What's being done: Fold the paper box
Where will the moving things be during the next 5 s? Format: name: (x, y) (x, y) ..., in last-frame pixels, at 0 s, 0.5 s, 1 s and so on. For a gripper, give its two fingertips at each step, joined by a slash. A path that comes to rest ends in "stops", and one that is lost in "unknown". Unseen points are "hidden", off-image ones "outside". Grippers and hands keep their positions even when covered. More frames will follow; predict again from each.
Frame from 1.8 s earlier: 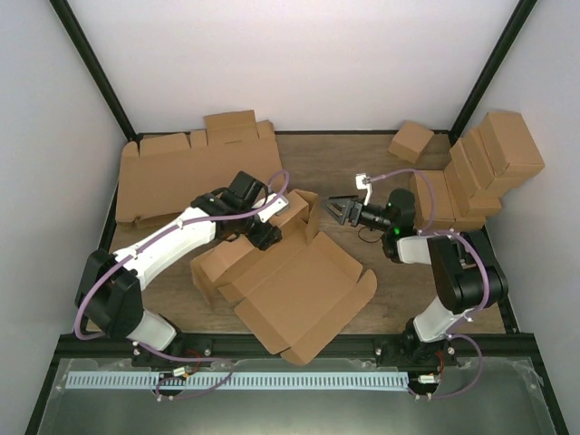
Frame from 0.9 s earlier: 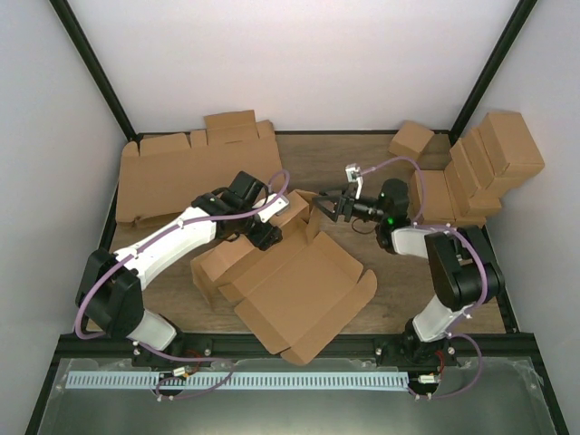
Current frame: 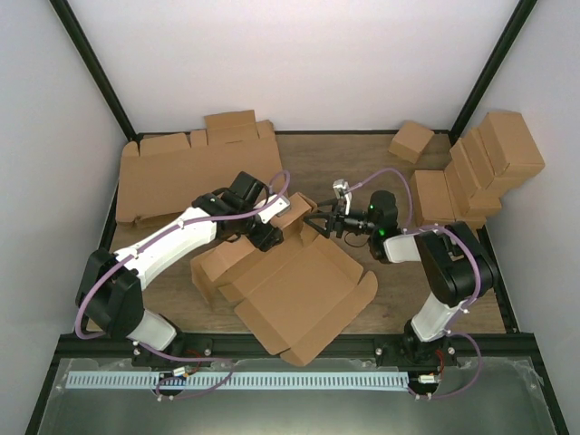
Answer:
brown cardboard box with flaps: (285, 275) (285, 276) (285, 276) (285, 276) (285, 276) (285, 276) (282, 278) (284, 284) (284, 289) stops
robot's right gripper: (304, 219)/(310, 208) (301, 224)/(309, 210) (300, 226)/(308, 210) (300, 225)/(309, 211) (300, 223)/(309, 210) (299, 223)/(308, 211) (297, 229)/(306, 213) (299, 235)/(308, 220) (303, 238)/(311, 225) (304, 240)/(312, 229) (296, 235)/(304, 229)

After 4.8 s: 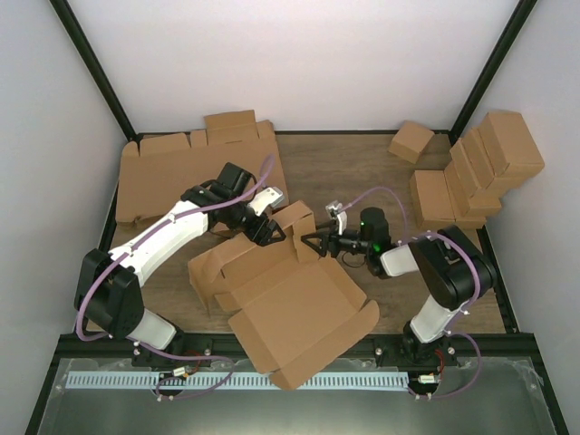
brown cardboard box with flaps: (282, 292) (284, 290) (285, 289) (285, 288) (286, 286) (288, 286) (287, 274) (296, 224) (303, 198) (301, 207) (297, 210)
robot's left gripper: (272, 226)/(284, 238) (271, 226)/(284, 238) (271, 226)/(284, 238) (271, 226)/(284, 238) (272, 223)/(285, 235) (273, 224)/(286, 236) (271, 219)/(290, 236) (221, 164)/(256, 177) (210, 185)/(246, 189) (231, 197)/(258, 204) (252, 197)/(253, 197)
robot's right gripper: (301, 239)/(309, 230) (298, 231)/(303, 228) (300, 230)/(313, 224) (298, 221)/(305, 217) (305, 216)/(307, 215) (302, 224)/(313, 219) (313, 220)/(314, 219) (360, 191)/(360, 191) (364, 198)/(364, 199) (360, 203)/(360, 204) (346, 211)/(347, 211)

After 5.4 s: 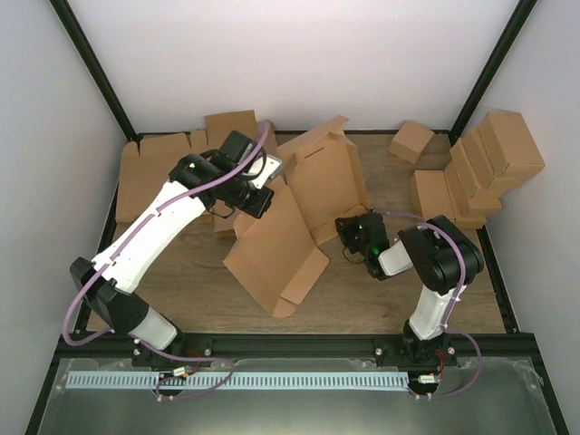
brown cardboard box with flaps: (299, 213) (304, 208) (306, 208) (308, 209) (314, 210) stops
robot's left gripper: (267, 203)/(268, 203) (270, 194)/(271, 195) (270, 188)/(273, 189) (273, 191)/(277, 194) (282, 180)/(300, 190) (276, 148)/(300, 155) (298, 147)/(314, 149) (304, 156)/(313, 157) (301, 150)/(314, 152) (298, 148)/(311, 150) (298, 157)/(311, 157)
robot's right gripper: (336, 220)/(338, 223) (330, 221)/(335, 230) (329, 228)/(335, 234) (329, 235)/(340, 236) (338, 194)/(358, 193) (353, 124)/(389, 127) (361, 149)/(386, 154) (361, 169)/(376, 173) (355, 168)/(383, 168) (344, 143)/(370, 125) (333, 172)/(350, 149)

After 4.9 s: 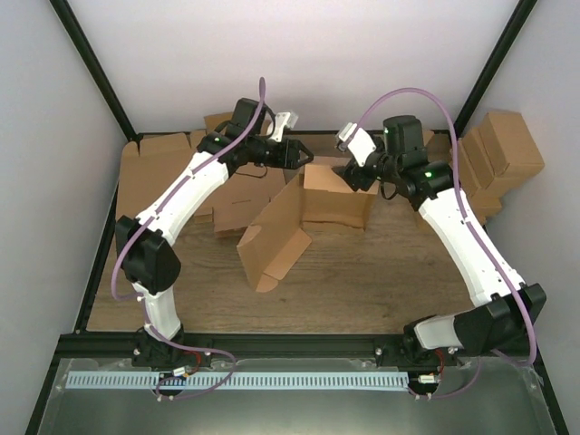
brown cardboard box with flaps: (313, 210) (313, 211) (315, 212) (316, 216) (313, 225) (288, 224) (289, 224) (294, 212) (297, 205) stops
robot's left gripper: (298, 156)/(311, 157) (302, 159)/(314, 160) (305, 163)/(317, 163) (308, 166)/(318, 164) (300, 152)/(315, 152) (204, 115)/(236, 122) (198, 155)/(234, 156) (202, 210)/(228, 205) (217, 247)/(231, 239) (215, 258)/(227, 250) (222, 264)/(232, 257)
robot's right gripper: (333, 170)/(350, 147) (336, 187)/(346, 164) (334, 185)/(341, 163) (334, 179)/(338, 163) (333, 164)/(334, 162) (317, 183)/(318, 181) (334, 239)/(336, 239) (340, 235)/(341, 235) (344, 231)/(345, 231) stops

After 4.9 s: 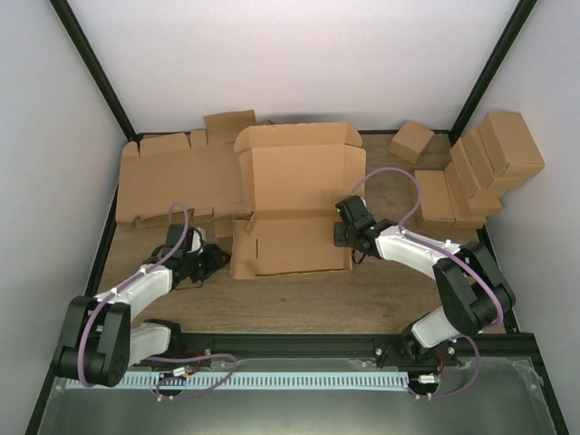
robot's left gripper: (219, 264)/(230, 257) (231, 263)/(238, 257) (234, 261)/(243, 251) (235, 263)/(248, 248) (233, 261)/(248, 248) (240, 256)/(251, 246) (249, 254)/(259, 248) (248, 254)/(258, 248) (256, 256)/(263, 251) (254, 252)/(267, 247) (257, 252)/(269, 249)

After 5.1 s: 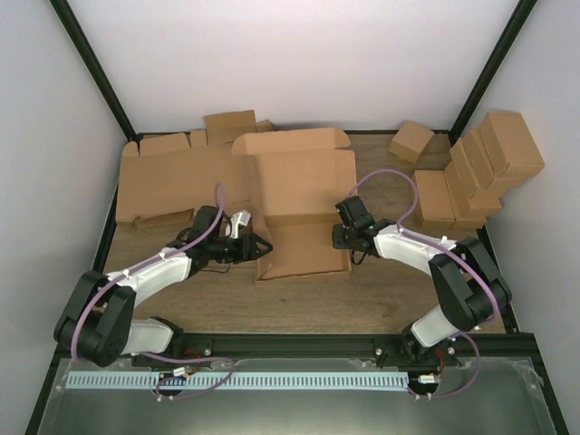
robot's left gripper: (259, 252)/(271, 249) (258, 252)/(275, 250) (230, 272)/(257, 266) (236, 270)/(262, 263) (220, 268)/(241, 254) (206, 266)/(222, 251) (220, 265)/(220, 265) (238, 263)/(242, 259) (241, 268)/(250, 259) (242, 269)/(253, 257) (251, 268)/(262, 257)
robot's right gripper: (340, 235)/(342, 235) (339, 230)/(346, 229) (341, 237)/(348, 236) (347, 235)/(364, 236) (329, 227)/(350, 226) (308, 233)/(324, 231) (299, 240)/(312, 239) (292, 252)/(305, 251) stops

